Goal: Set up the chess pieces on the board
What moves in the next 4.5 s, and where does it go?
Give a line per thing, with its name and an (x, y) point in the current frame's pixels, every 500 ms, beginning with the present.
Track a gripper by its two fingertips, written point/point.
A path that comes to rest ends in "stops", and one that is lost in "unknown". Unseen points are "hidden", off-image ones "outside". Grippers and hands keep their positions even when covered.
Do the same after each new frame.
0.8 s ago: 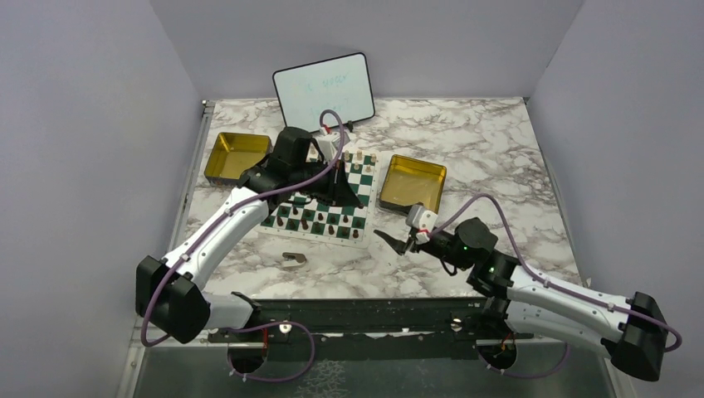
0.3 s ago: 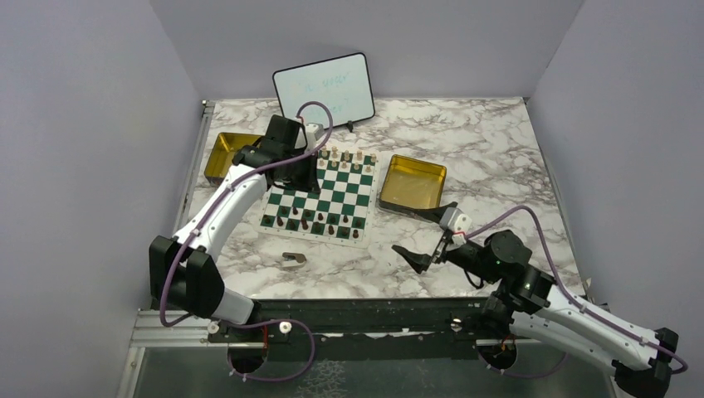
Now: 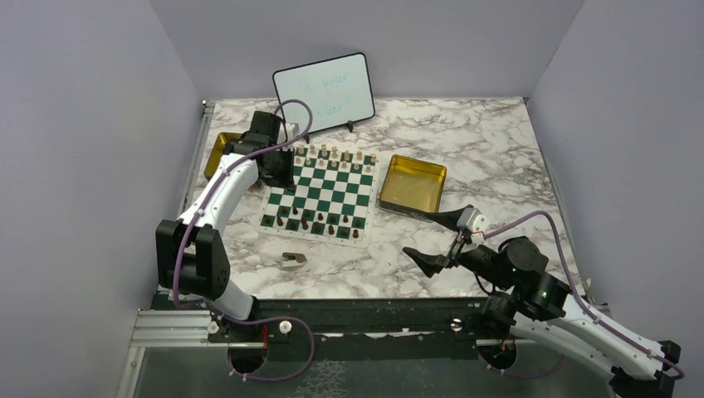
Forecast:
robot's left gripper: (292, 187)/(294, 187) (274, 193)/(276, 193) (271, 201)/(272, 201) (271, 204)/(273, 204) (270, 206)/(272, 206) (268, 202)/(275, 202) (268, 173)/(278, 172) (298, 163)/(312, 164) (299, 194)/(323, 202) (296, 196)/(321, 203)
robot's right gripper: (403, 247)/(423, 214) (410, 249)/(430, 217) (414, 248)/(435, 216) (415, 249)/(436, 215) (417, 248)/(438, 216) (418, 248)/(440, 216) (423, 238)/(448, 216) (433, 224)/(463, 216) (447, 216)/(478, 216) (449, 215)/(480, 216)

